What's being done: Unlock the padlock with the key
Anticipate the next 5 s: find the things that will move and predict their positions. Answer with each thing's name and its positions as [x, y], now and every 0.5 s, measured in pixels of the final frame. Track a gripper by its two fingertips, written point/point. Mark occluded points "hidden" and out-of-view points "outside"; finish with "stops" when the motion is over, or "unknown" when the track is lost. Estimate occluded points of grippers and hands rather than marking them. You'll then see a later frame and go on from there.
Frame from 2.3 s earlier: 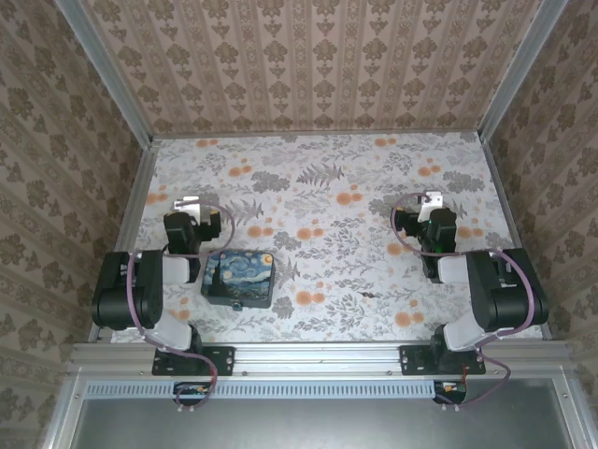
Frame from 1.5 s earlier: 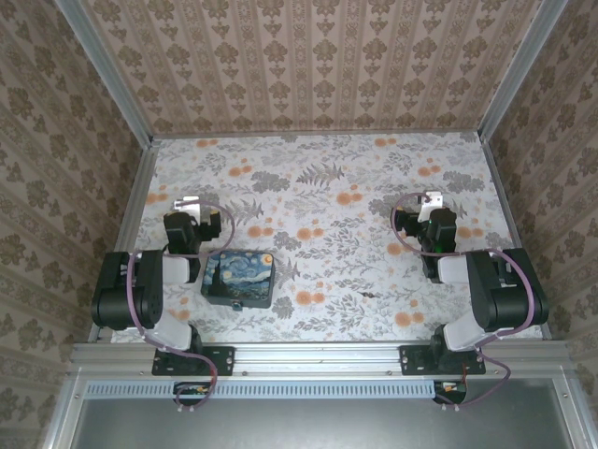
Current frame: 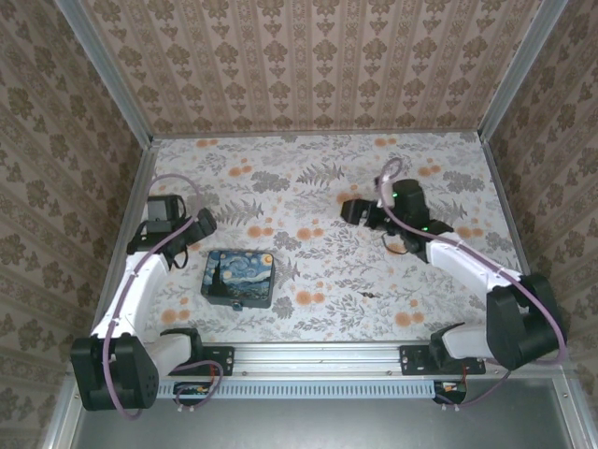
Starry Night tin box: [238, 278] [238, 278] [238, 278] [255, 265] [276, 249] [309, 224] [316, 224] stops
small blue padlock: [236, 306] [236, 306] [236, 306] [255, 293] [277, 276] [308, 250] [315, 249] stops
robot's left gripper: [176, 236]/[206, 221] [195, 262]/[224, 247] [203, 273]/[232, 258] [214, 273]/[244, 259] [247, 249]/[277, 239] [281, 222]/[310, 216] [283, 220]/[311, 214] [263, 206]/[294, 199] [269, 222]/[300, 216] [274, 221]/[304, 215] [275, 223]/[304, 217]
robot's right gripper: [342, 208]/[363, 211] [297, 265]/[314, 265] [278, 279]/[294, 279] [272, 276]/[280, 276] [301, 240]/[307, 243] [334, 217]/[340, 222] [349, 213]/[361, 224] [365, 249]/[380, 256] [361, 278]/[376, 282] [356, 285]/[372, 286] [355, 293]/[370, 292]

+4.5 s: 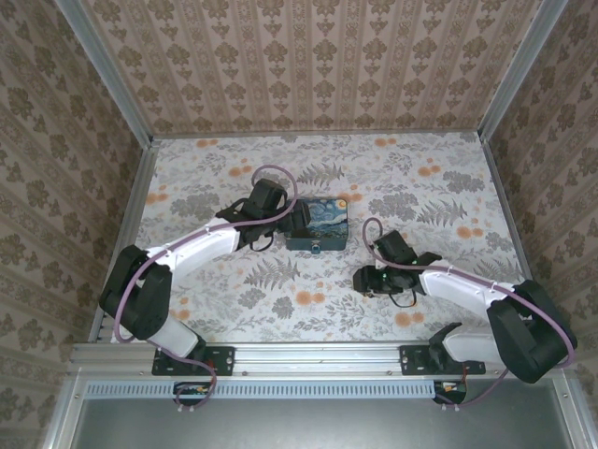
robot's right gripper: [356, 285]/[372, 286] [355, 293]/[370, 292] [356, 296]/[370, 293] [359, 296]/[370, 294] [362, 296]/[366, 295] [359, 299]/[359, 299] [357, 290]/[358, 290] [331, 281]/[348, 282] [338, 287]/[353, 285] [330, 296]/[344, 294] [327, 299]/[340, 297]

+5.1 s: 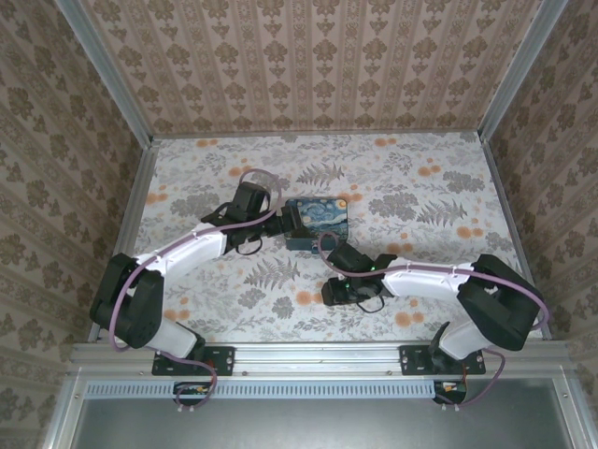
robot's right gripper: [326, 298]/[339, 297] [307, 288]/[320, 286] [324, 280]/[339, 274] [325, 287]/[339, 277] [317, 287]/[329, 278] [322, 300]/[334, 292] [324, 306]/[336, 297] [328, 304]/[336, 298] [332, 299]/[333, 299] stops

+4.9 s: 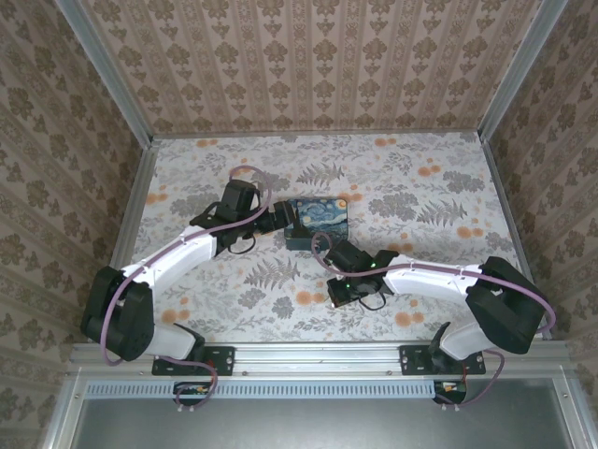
small metal keys on a ring: hidden hidden hidden [327, 202] [324, 200] [325, 199] [325, 200] [325, 200] [321, 197] [317, 193] [318, 192]
robot's left gripper: [263, 224]/[290, 214] [269, 224]/[295, 214] [295, 217]/[313, 208] [312, 216]/[322, 210] [316, 206]/[322, 202] [317, 199]/[323, 194] [318, 200]/[322, 196] [321, 199]/[321, 199] [316, 198]/[316, 198] [313, 187]/[313, 187] [314, 190]/[314, 190]
robot's right gripper: [334, 296]/[334, 296] [332, 272]/[333, 272] [332, 224]/[333, 224] [330, 200]/[331, 200] [326, 197]/[326, 197] [327, 200]/[327, 200] [327, 199]/[327, 199] [327, 200]/[328, 201] [348, 189]/[354, 201] [348, 183]/[354, 189] [326, 183]/[330, 185]

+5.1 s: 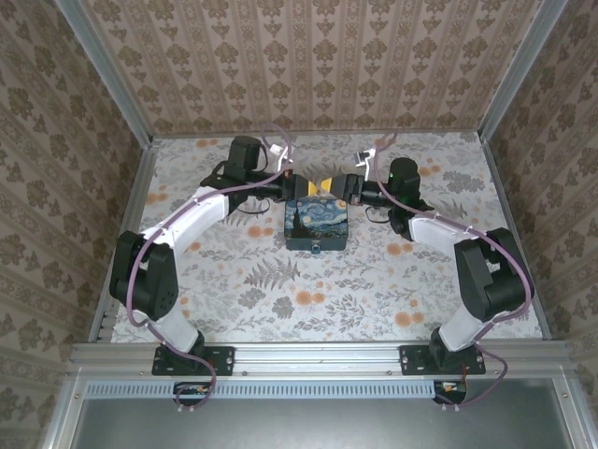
robot's left gripper: [315, 191]/[315, 191] [316, 191]/[316, 191] [316, 189]/[316, 189] [300, 187]/[306, 182] [305, 189]/[310, 177] [315, 194]/[320, 183] [321, 196]/[325, 185] [320, 195]/[324, 184] [324, 192]/[325, 187] [324, 187]/[324, 187] [324, 187]/[324, 187]
robot's right gripper: [322, 184]/[326, 186] [320, 185]/[321, 186] [320, 188]/[320, 188] [326, 194]/[327, 194] [327, 194]/[328, 193] [328, 192]/[329, 192] [328, 192]/[328, 191] [326, 196]/[327, 195] [326, 197]/[326, 196] [323, 194]/[324, 194] [321, 195]/[324, 192]

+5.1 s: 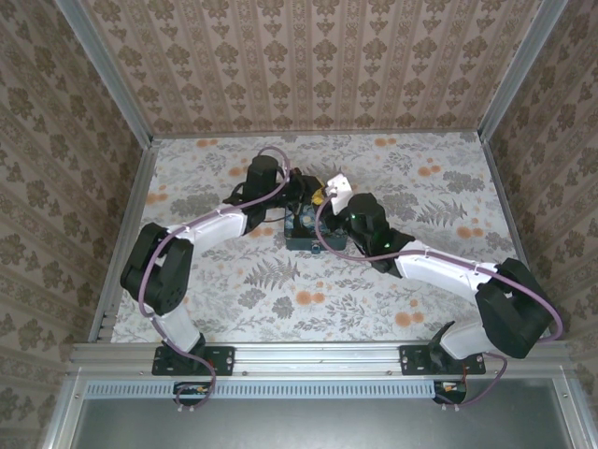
small metal keys on a ring: [324, 194] [323, 189] [321, 182] [317, 177] [315, 175] [314, 175] [313, 175] [318, 181] [320, 194] stops
robot's left gripper: [325, 188]/[325, 188] [323, 185]/[323, 185] [320, 175]/[320, 175] [316, 163]/[316, 163] [317, 159]/[317, 159] [316, 159]/[316, 159] [314, 158]/[314, 158] [309, 161]/[313, 159] [313, 177]/[321, 174] [320, 187]/[325, 185] [319, 186]/[325, 184]
robot's right gripper: [317, 197]/[328, 190] [346, 179]/[362, 177] [334, 176]/[341, 183] [329, 169]/[330, 178] [317, 165]/[316, 173] [313, 169]/[313, 175] [315, 173]/[315, 174] [322, 176]/[322, 176] [325, 190]/[325, 190] [324, 193]/[324, 193] [323, 196]/[323, 196]

